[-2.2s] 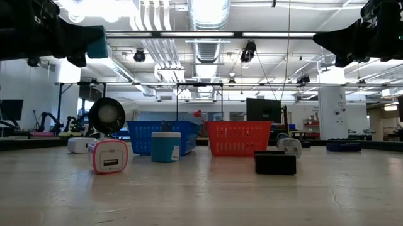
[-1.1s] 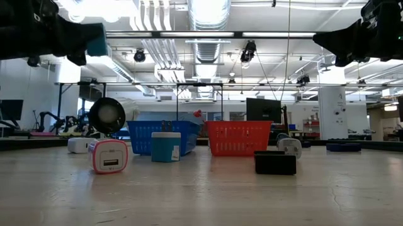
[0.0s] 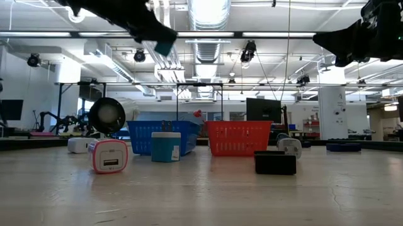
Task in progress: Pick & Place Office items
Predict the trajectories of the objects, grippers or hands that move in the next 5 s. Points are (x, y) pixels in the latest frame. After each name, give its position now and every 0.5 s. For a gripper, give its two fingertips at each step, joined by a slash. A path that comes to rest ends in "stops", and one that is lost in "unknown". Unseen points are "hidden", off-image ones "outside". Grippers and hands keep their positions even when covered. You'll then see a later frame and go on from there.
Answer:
teal charger block: (165, 43) (175, 84) (175, 114) (176, 121) hidden hidden hidden hidden hidden hidden hidden
robot's left gripper: (176, 41)/(176, 41) (187, 90)/(187, 90) (185, 117)/(186, 117) (182, 131)/(182, 131) (180, 141)/(180, 141) (179, 141)/(179, 141) (181, 130)/(181, 130) (169, 62)/(168, 61) (140, 35)/(140, 35) (125, 47)/(125, 47) (117, 61)/(116, 61)

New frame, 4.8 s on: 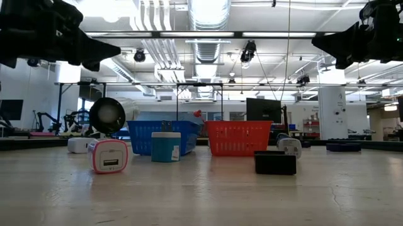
robot's left gripper: (119, 50)/(119, 50) (118, 70)/(118, 70) stops
robot's right gripper: (313, 42)/(313, 42) (313, 42)/(313, 42) (313, 42)/(313, 42) (313, 41)/(313, 41) (311, 46)/(311, 46) (293, 53)/(293, 53) (278, 84)/(277, 85) (300, 106)/(290, 115) (300, 124)/(291, 132) (294, 139)/(287, 142) (294, 158)/(288, 156)

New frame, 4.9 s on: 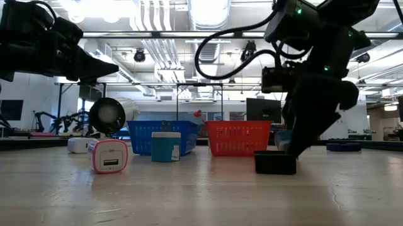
white plug adapter with blue trim: (290, 148) (288, 148) (286, 136) hidden hidden hidden (322, 1) (324, 15) (321, 32) (316, 45) (315, 48)
robot's right gripper: (294, 156)/(288, 154) (292, 153)/(286, 152) (290, 138)/(284, 140) (278, 40)/(268, 54) outside (299, 1)/(289, 13) outside/(314, 3) (330, 6)/(319, 17) (325, 22)/(315, 30) (311, 46)/(307, 51) (311, 46)/(307, 51)

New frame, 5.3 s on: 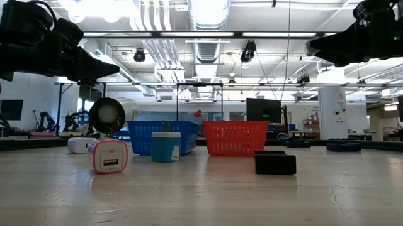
white plug adapter with blue trim: (315, 48) (315, 48) (315, 48) (309, 46) (288, 55) (257, 84) (231, 109) (231, 116) (231, 118) hidden hidden
robot's right gripper: (311, 45)/(307, 50) (311, 45)/(307, 51) (311, 45)/(307, 50) (310, 35)/(305, 43) (282, 46)/(279, 53) (243, 86)/(245, 87) (227, 115)/(230, 114) (225, 119)/(228, 118) (227, 121)/(229, 122) (227, 119)/(230, 125) (226, 117)/(229, 123)

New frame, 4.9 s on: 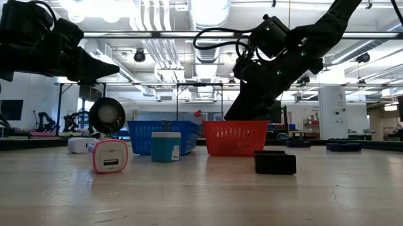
robot's left gripper: (118, 69)/(118, 69) (118, 68)/(118, 68) (118, 68)/(118, 67) (120, 68)/(120, 67) (119, 77)/(119, 77) (118, 80)/(118, 79) stops
robot's right gripper: (227, 119)/(230, 125) (224, 76)/(225, 84) (256, 30)/(254, 33) (260, 61)/(260, 61) (254, 62)/(254, 62) (276, 44)/(276, 44) (289, 40)/(289, 40) (304, 36)/(304, 36) (306, 55)/(306, 55) (305, 66)/(305, 66) (305, 66)/(305, 66)

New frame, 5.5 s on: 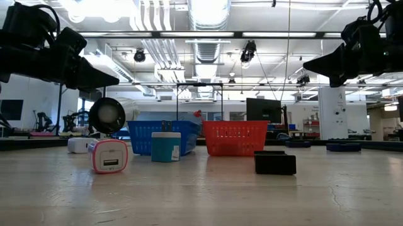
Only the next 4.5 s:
robot's left gripper: (118, 82)/(118, 82) (118, 82)/(118, 82) (119, 75)/(119, 75) (120, 71)/(120, 70) (121, 69)/(121, 69) (121, 72)/(120, 72) (121, 65)/(121, 64) (121, 59)/(121, 59) (121, 68)/(121, 68) (119, 80)/(120, 79)

